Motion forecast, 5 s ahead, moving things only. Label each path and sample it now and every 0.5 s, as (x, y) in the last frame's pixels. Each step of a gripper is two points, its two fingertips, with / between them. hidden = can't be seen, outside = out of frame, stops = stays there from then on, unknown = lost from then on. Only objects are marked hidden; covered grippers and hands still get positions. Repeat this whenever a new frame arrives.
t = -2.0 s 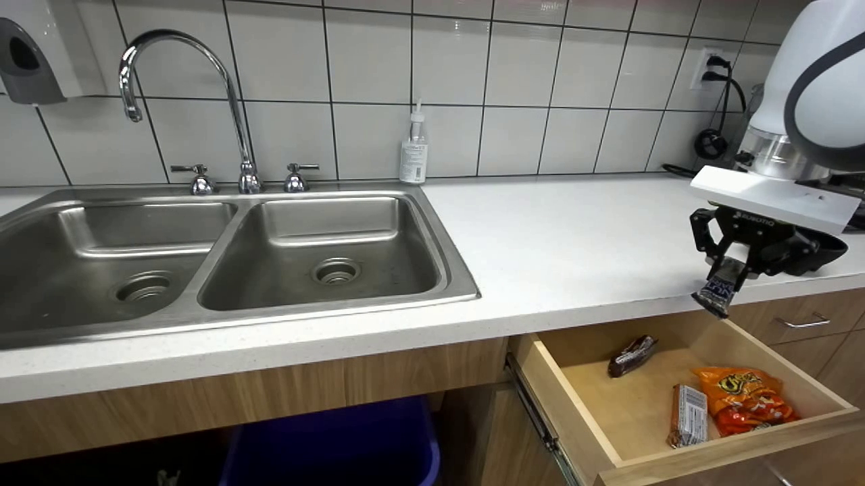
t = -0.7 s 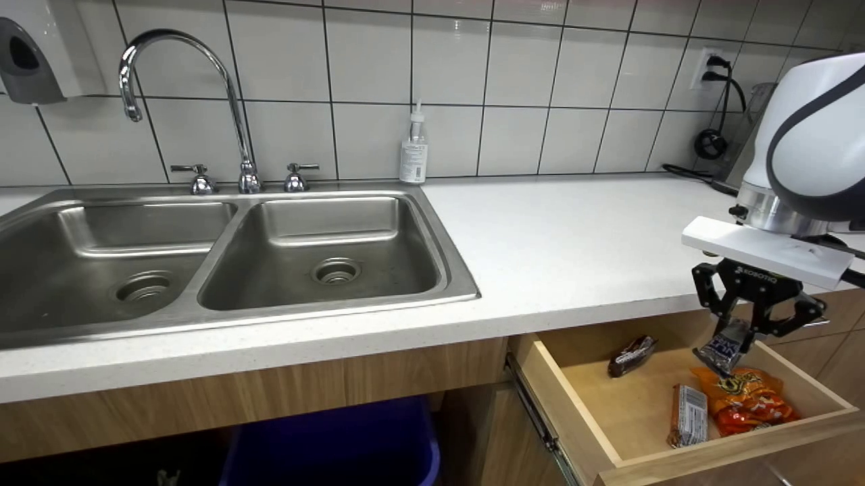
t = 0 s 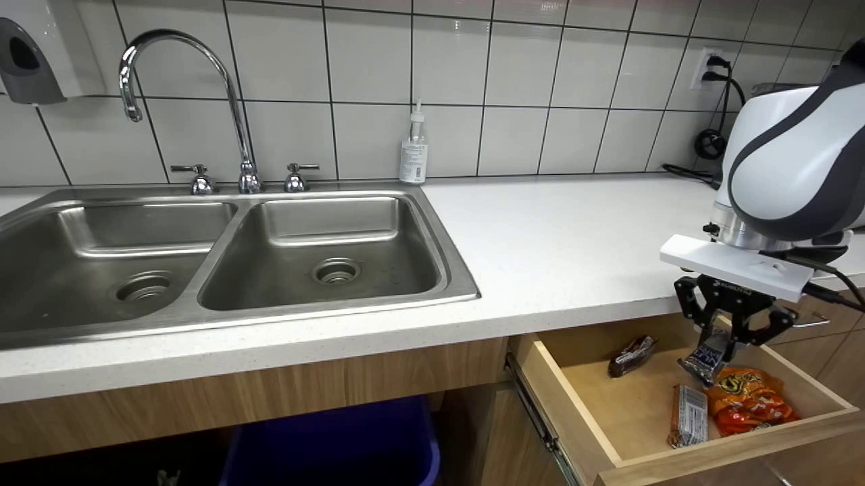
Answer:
dark blue and silver snack packet: (710, 354) (688, 383) (675, 383) (663, 381) (653, 379) stops
gripper: (727, 358)/(704, 348) (735, 360)/(696, 344) (765, 363)/(690, 339) (803, 367)/(716, 351) (833, 373)/(741, 367) (835, 372)/(745, 370) (830, 372)/(742, 370) (816, 378)/(739, 383) (822, 401)/(750, 412) (847, 430)/(777, 445) outside/(803, 473)

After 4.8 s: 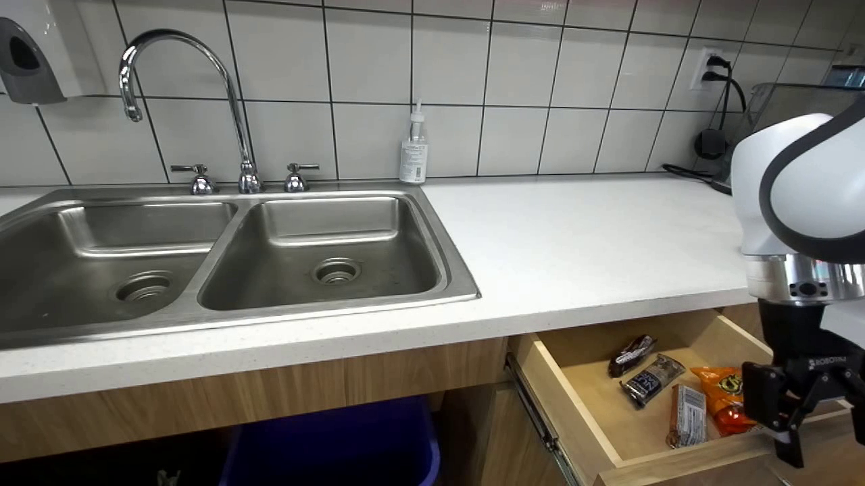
dark blue and silver snack packet: (653, 379) (653, 379) (650, 378) (641, 367) (630, 354) (623, 347) (619, 343) (615, 339) (605, 330) (592, 320) hidden
wooden drawer with metal handle: (681, 404) (681, 404) (679, 402) (668, 395) (658, 386) (652, 380) (648, 377) (644, 373) (636, 366) (624, 355) (617, 348)
orange Cheetos bag: (745, 401) (745, 401) (741, 398) (725, 384) (711, 370) (702, 361) (696, 356) (689, 351) (675, 341) (657, 325) hidden
orange and white snack bar: (689, 417) (689, 417) (685, 414) (673, 401) (660, 385) (653, 377) (648, 372) (643, 367) (634, 355) (622, 340) hidden
dark brown candy bar: (632, 355) (632, 355) (630, 354) (621, 344) (611, 333) (605, 327) (601, 324) (596, 320) (592, 316) hidden hidden
gripper: (864, 445)/(795, 463) (857, 455)/(792, 475) (839, 458)/(777, 477) (812, 442)/(751, 457) (789, 421)/(728, 432) (779, 409)/(717, 417) (775, 402)/(712, 408) (776, 403)/(712, 408) (762, 387)/(699, 391) (732, 363)/(674, 367) (708, 344)/(652, 346)

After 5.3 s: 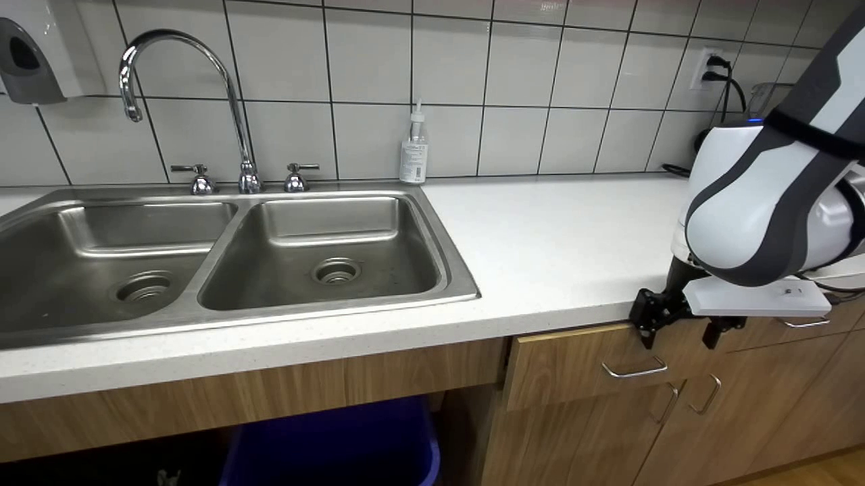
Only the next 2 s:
gripper: (704, 343)/(648, 346) (700, 341)/(645, 343) (721, 330)/(664, 333) (749, 323)/(691, 329) (768, 310)/(708, 315)

